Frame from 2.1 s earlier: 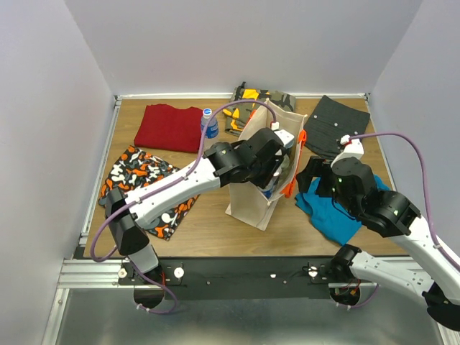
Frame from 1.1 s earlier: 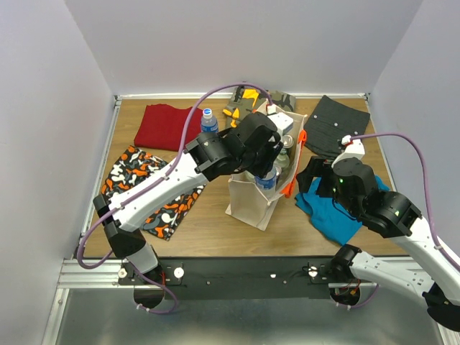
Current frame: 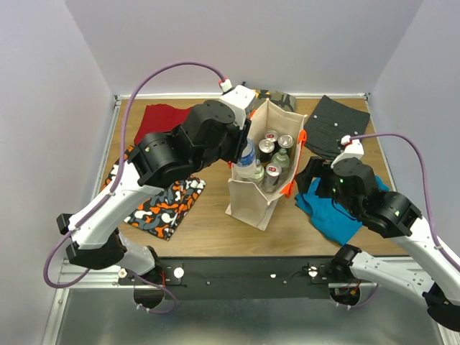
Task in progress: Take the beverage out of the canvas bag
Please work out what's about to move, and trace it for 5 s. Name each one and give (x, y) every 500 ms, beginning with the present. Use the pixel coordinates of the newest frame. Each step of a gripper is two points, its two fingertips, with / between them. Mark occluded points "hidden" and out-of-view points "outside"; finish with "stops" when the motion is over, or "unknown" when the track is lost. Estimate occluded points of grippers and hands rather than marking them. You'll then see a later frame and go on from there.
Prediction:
blue-label plastic water bottle: (245, 156) (238, 152) (235, 146) (214, 146) (216, 144) (221, 141) (226, 138) (229, 134) stops
robot's left gripper: (237, 137)/(246, 142) (228, 132)/(238, 137) (224, 125)/(234, 130) (204, 122)/(215, 125) (190, 120)/(200, 123) (213, 117)/(222, 120) (224, 115)/(232, 118) (228, 115)/(235, 117) (227, 113)/(234, 115) (226, 111)/(234, 113) (221, 111)/(237, 115)
robot's right gripper: (297, 176)/(322, 177) (294, 175)/(319, 176) (294, 175)/(319, 176) (295, 175)/(320, 177) (294, 175)/(319, 177) (288, 174)/(314, 174) (286, 172)/(312, 172) (283, 170)/(310, 171) stops

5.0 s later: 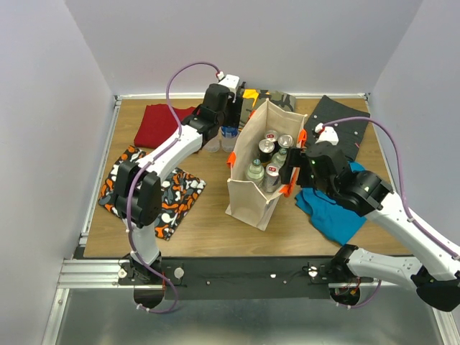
robot's left gripper: (221, 111)/(237, 115) (213, 99)/(237, 105) (246, 117)/(269, 132) (251, 135)/(273, 148) (253, 147)/(275, 160) (247, 161)/(269, 173) (246, 165)/(268, 179) (257, 142)/(280, 155) (259, 148)/(282, 160) stops
robot's right gripper: (281, 171)/(307, 172) (283, 180)/(308, 179) (275, 186)/(299, 181) (290, 166)/(317, 164) (291, 171)/(318, 169) (291, 173)/(318, 173) (291, 171)/(317, 174) (300, 152)/(327, 158) (298, 158)/(325, 160) (295, 161)/(322, 162) (304, 158)/(330, 163)

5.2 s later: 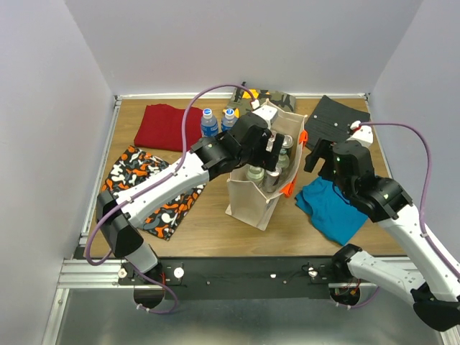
robot's left gripper: (252, 149)/(276, 159) (247, 157)/(271, 165) (248, 154)/(271, 161) (248, 161)/(269, 166) (255, 157)/(272, 162) (251, 158)/(266, 162) (250, 158)/(264, 162) (248, 162)/(263, 165) (252, 163)/(260, 165) (253, 162)/(261, 165) (258, 152)/(266, 155)
robot's right gripper: (308, 157)/(335, 164) (307, 158)/(332, 166) (303, 157)/(328, 164) (299, 160)/(325, 165) (297, 161)/(322, 166) (293, 162)/(319, 166) (295, 161)/(322, 165) (295, 161)/(322, 165) (296, 161)/(322, 165) (297, 161)/(323, 165) (293, 160)/(319, 163)

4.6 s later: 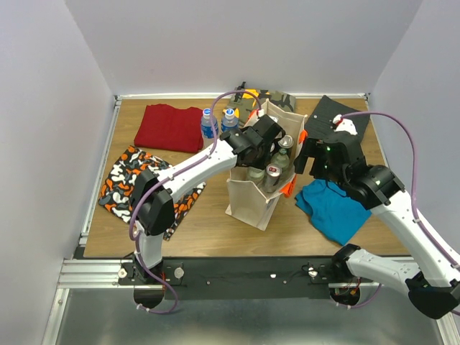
clear glass bottle with green cap: (256, 175) (258, 166) (260, 161) (258, 150) (244, 135) (224, 119) (216, 128) (207, 137) (207, 144) (206, 149) (206, 148)
robot's left gripper: (254, 162)/(261, 164) (259, 151)/(266, 154) (258, 148)/(266, 151) (255, 131)/(264, 133) (244, 116)/(252, 118) (212, 96)/(221, 96) (198, 117)/(207, 117) (199, 119)/(207, 119) (202, 127)/(209, 127) (202, 131)/(209, 132) (201, 132)/(208, 131)
robot's right gripper: (296, 161)/(322, 165) (292, 159)/(318, 162) (287, 155)/(314, 157) (288, 151)/(314, 154) (289, 150)/(316, 154) (289, 151)/(315, 154) (289, 150)/(315, 153) (286, 144)/(313, 145) (287, 128)/(315, 128) (287, 130)/(314, 130) (284, 131)/(311, 131)

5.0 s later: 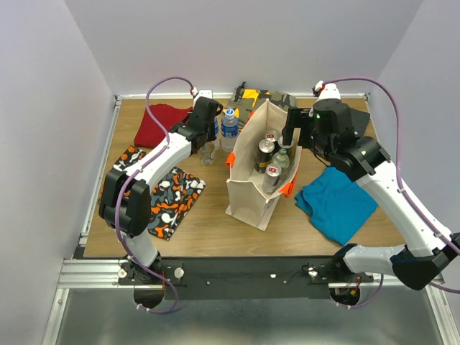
robot's left gripper: (201, 132)/(208, 132) (201, 131)/(208, 131) (195, 125)/(210, 123) (213, 115)/(233, 117) (243, 124)/(262, 131) (254, 137)/(272, 146) (261, 152)/(276, 161) (260, 167)/(274, 176) (265, 161)/(283, 172) (267, 164)/(287, 175) (267, 168)/(286, 178)
robot's right gripper: (284, 131)/(311, 131) (283, 132)/(310, 132) (282, 136)/(309, 135) (284, 156)/(311, 154) (287, 170)/(313, 169) (289, 173)/(315, 172) (298, 176)/(325, 178) (301, 173)/(328, 176) (299, 172)/(326, 174) stops

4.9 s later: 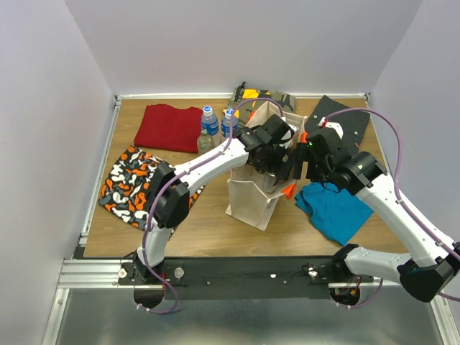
silver can with red tab: (272, 178) (272, 178) (272, 178) (272, 178) (271, 176) (272, 172) (266, 176) (262, 179) stops
robot's left gripper: (267, 168)/(286, 178) (266, 167)/(285, 176) (268, 167)/(283, 174) (270, 168)/(282, 174) (269, 167)/(282, 173) (272, 158)/(285, 164) (268, 160)/(281, 166) (258, 166)/(270, 171) (259, 165)/(272, 171) (257, 165)/(275, 173) (257, 169)/(274, 176)

